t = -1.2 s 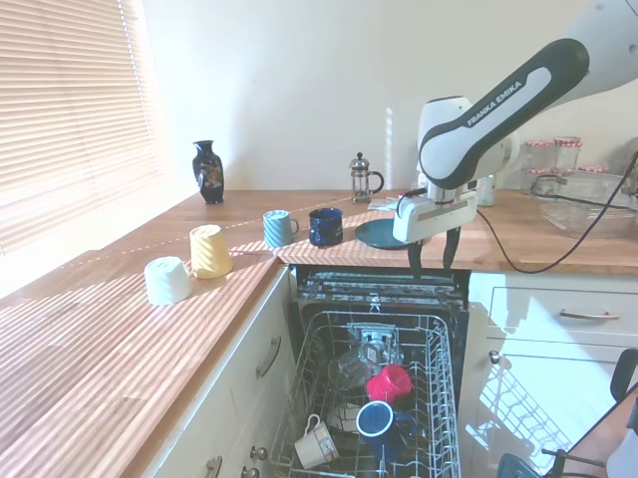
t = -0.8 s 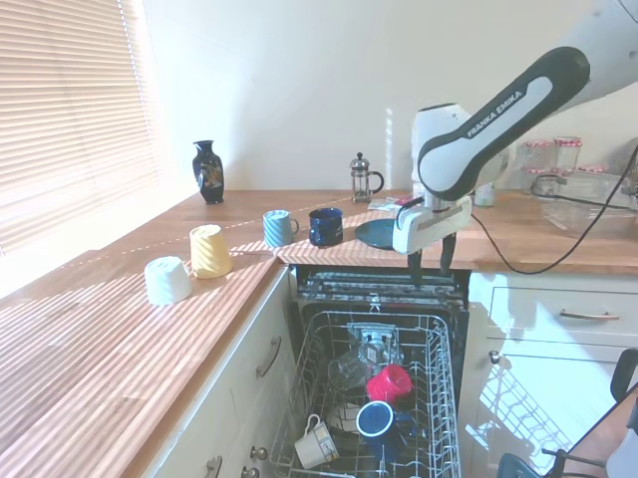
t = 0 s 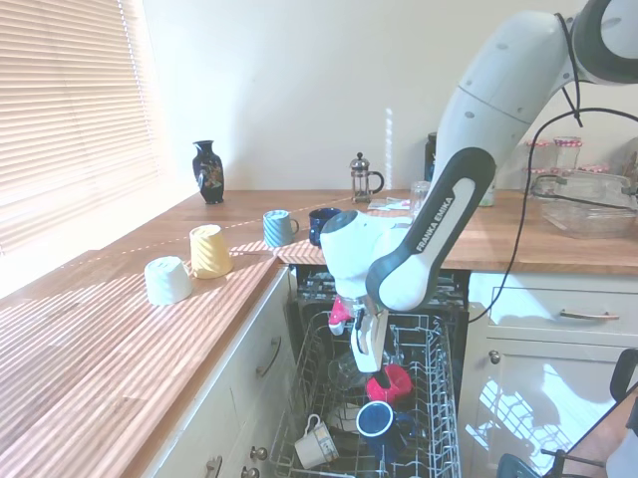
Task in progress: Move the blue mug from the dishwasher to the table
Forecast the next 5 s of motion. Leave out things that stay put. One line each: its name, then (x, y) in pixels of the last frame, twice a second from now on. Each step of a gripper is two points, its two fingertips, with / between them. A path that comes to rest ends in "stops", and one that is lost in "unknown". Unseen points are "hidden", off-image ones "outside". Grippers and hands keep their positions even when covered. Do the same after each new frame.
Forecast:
blue mug with white rim: (383, 431) (383, 431) (383, 431) (383, 431) (383, 431) (383, 431) (382, 433) (380, 433) (379, 433) (374, 413) (375, 347)
robot gripper: (386, 387)/(388, 361) (396, 416)/(393, 385) (406, 445)/(399, 410) (401, 450)/(395, 416) (400, 451)/(395, 417) (397, 445)/(393, 411) (397, 448)/(393, 418) (395, 446)/(393, 427) (394, 443)/(393, 435) (388, 420)/(388, 412) (391, 354)/(392, 347)

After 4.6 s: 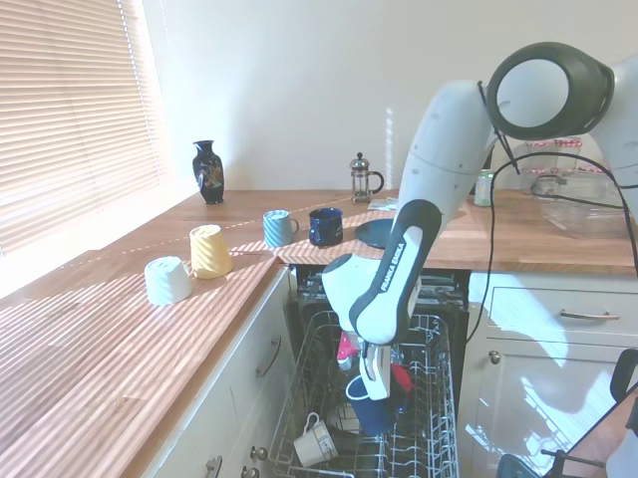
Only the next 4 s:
blue mug with white rim: (374, 404) (376, 333) (407, 253) (437, 247) (459, 241) (451, 236) (451, 234) stops
robot gripper: (387, 409)/(387, 402) (392, 340)/(394, 334) (423, 264)/(427, 261) (452, 259)/(457, 256) (473, 254)/(478, 252) (464, 249)/(469, 247) stops

